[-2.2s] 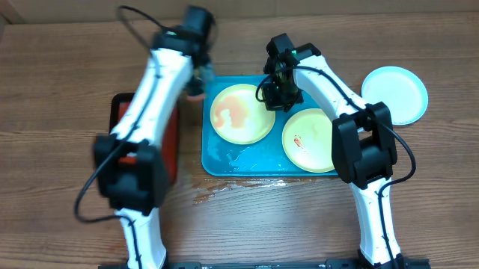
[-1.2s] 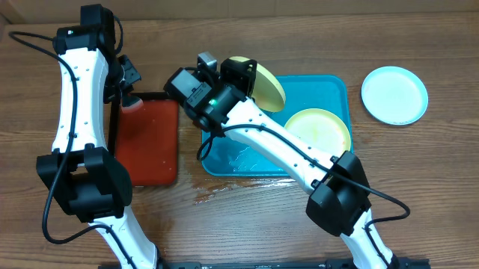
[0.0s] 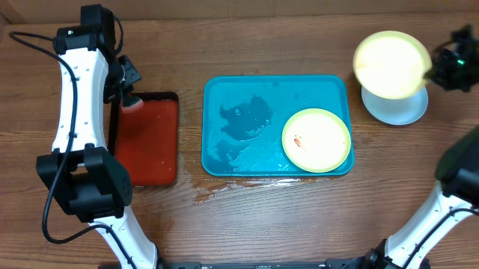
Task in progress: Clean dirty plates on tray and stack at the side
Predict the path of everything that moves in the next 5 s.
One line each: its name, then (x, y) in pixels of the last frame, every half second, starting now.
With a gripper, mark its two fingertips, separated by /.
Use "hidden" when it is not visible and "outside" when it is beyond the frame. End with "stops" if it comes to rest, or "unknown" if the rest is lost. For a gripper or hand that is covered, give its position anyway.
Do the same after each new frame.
yellow plate: (392, 64) (402, 89) (395, 95) stops
yellow plate: (316, 140) (316, 140) (316, 140) (316, 140) (316, 140) (310, 138) (286, 129) (265, 120) (260, 116) (258, 117) (253, 121)
green and pink sponge: (130, 99) (131, 99) (133, 99) (134, 99) (135, 99) (136, 102) (142, 115) (149, 133) (149, 130) (157, 114) (205, 106)
robot's left gripper: (125, 94)/(125, 94) (126, 94)/(126, 94) (127, 93)/(127, 93) (129, 93)/(129, 93) (129, 93)/(129, 93) (129, 93)/(129, 93) (138, 110)/(138, 110) (148, 131)/(148, 131) (144, 132)/(144, 132) (150, 106)/(150, 106) (210, 99)/(210, 99)
robot's right gripper: (427, 74)/(427, 74) (423, 101)/(433, 108) (384, 88)/(401, 92) (320, 113)/(334, 102) (322, 122)/(337, 110) (325, 127)/(336, 118) (316, 116)/(316, 116) (296, 114)/(296, 114) (294, 113)/(294, 113) (292, 114)/(292, 114) (288, 118)/(288, 118)

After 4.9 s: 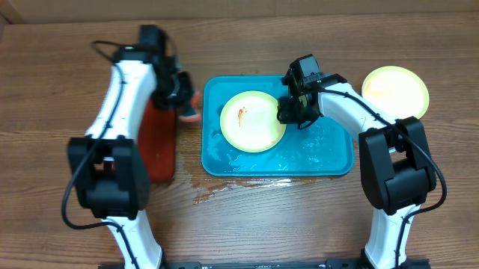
yellow plate: (253, 121) (253, 121) (252, 122) (252, 122) (252, 122) (252, 122) (252, 122) (252, 122) (259, 112) (266, 96) (253, 76)
green and pink sponge: (189, 107) (249, 105) (253, 116) (248, 118) (240, 118) (224, 116) (175, 109) (145, 119) (142, 133) stops
robot's left gripper: (191, 102)/(191, 102) (248, 96)/(248, 96) (253, 114)/(253, 114) (226, 106)/(226, 106) (252, 111)/(252, 111) (227, 108)/(227, 108) (171, 83)/(171, 83) (139, 119)/(140, 119) (133, 130)/(146, 123) (130, 129)/(148, 120) (116, 112)/(148, 95)
robot's right gripper: (287, 118)/(287, 118) (288, 118)/(288, 118) (288, 118)/(288, 118) (287, 119)/(287, 119) (287, 119)/(287, 119) (287, 119)/(287, 119) (287, 119)/(287, 119) (287, 119)/(287, 119) (293, 104)/(293, 104) (289, 72)/(289, 72) (259, 58)/(259, 58)

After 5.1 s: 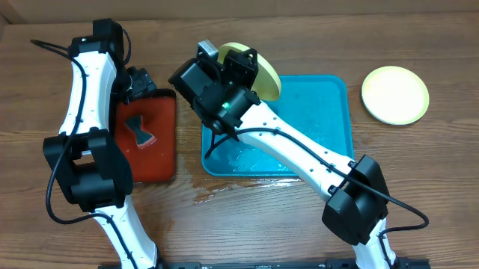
yellow plate: (249, 72) (261, 74) (293, 75) (390, 76) (402, 89) (395, 94) stops
robot's right gripper: (256, 58)/(256, 58) (280, 54)/(280, 54) (324, 61)/(324, 61) (431, 90)/(431, 90) (430, 102)/(437, 108) (412, 94)/(435, 117) (376, 90)/(411, 102) (339, 140)/(376, 146) (340, 129)/(377, 130) (335, 158)/(372, 145) (336, 157)/(375, 141)

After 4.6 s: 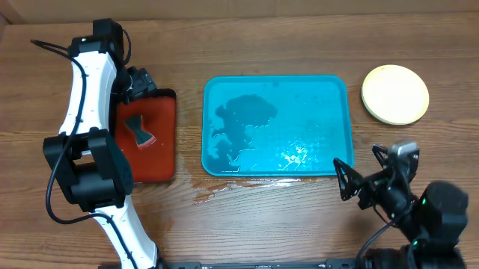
robot's left gripper: (116, 112)/(148, 95) (117, 112)/(148, 95) (117, 112)/(148, 95) (117, 112)/(148, 95) (117, 112)/(148, 95) (117, 112)/(148, 95) (116, 112)/(148, 96) (106, 108)/(143, 92) (114, 145)/(153, 132) (118, 154)/(155, 142) (126, 154)/(166, 151)
robot's right gripper: (334, 162)/(371, 148) (337, 156)/(376, 141) (341, 153)/(383, 141) (349, 150)/(391, 144) stops

